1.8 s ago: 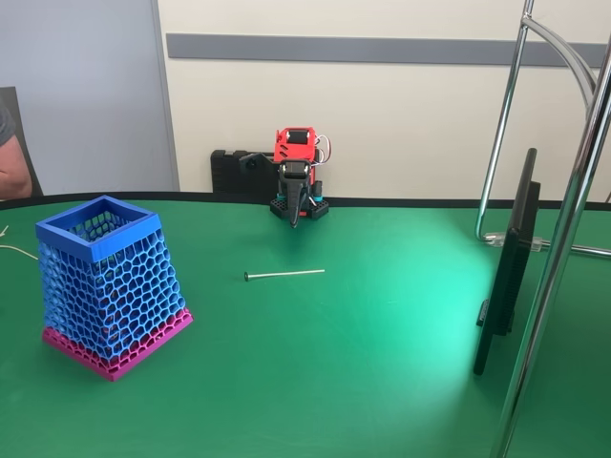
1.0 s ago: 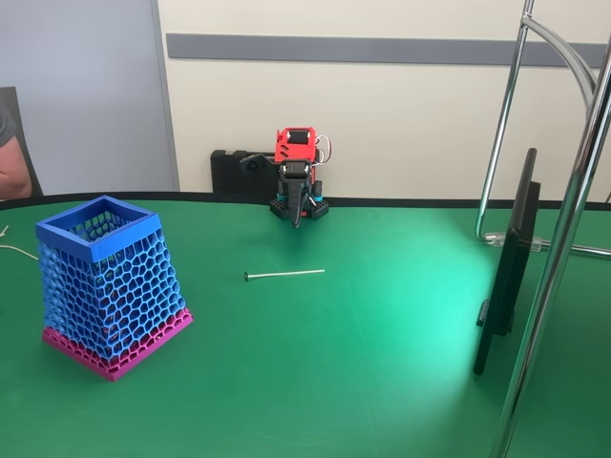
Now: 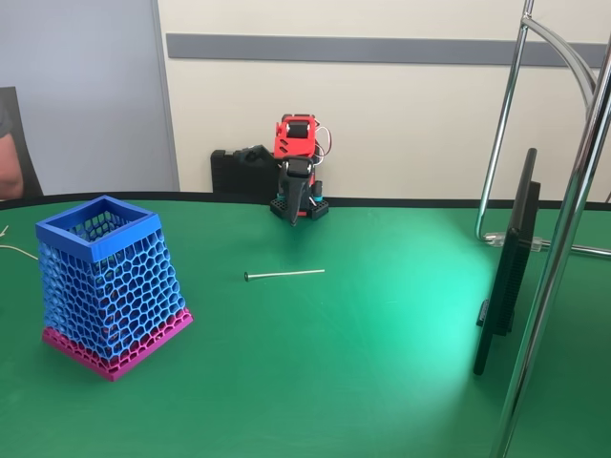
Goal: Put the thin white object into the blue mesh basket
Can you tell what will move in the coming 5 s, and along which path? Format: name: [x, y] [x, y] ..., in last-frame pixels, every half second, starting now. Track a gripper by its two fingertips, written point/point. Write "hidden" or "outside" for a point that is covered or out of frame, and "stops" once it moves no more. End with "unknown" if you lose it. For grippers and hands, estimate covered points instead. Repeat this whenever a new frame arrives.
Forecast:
gripper: [293, 227]/[293, 227] [282, 226]/[282, 226] [269, 233]/[269, 233] [260, 241]/[263, 243] [251, 256]/[254, 258] [246, 266]/[249, 268] [251, 272]/[254, 274] [250, 276]/[252, 279] stops

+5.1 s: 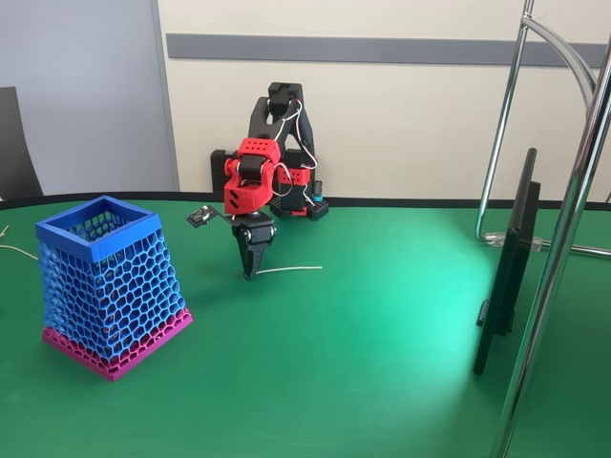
thin white wick with metal base: [283, 270] [268, 264] [191, 200] [115, 136] [115, 172] [115, 208] hidden hidden hidden hidden hidden
gripper: [250, 279]/[251, 279] [228, 265]/[229, 265] [156, 175]/[157, 174] [93, 83]/[94, 83] [86, 121]/[87, 121] [97, 165]/[101, 167] [116, 176]/[122, 178] [182, 177]/[190, 177] [259, 187]/[267, 183] [294, 208]/[294, 208] [298, 219]/[298, 219]

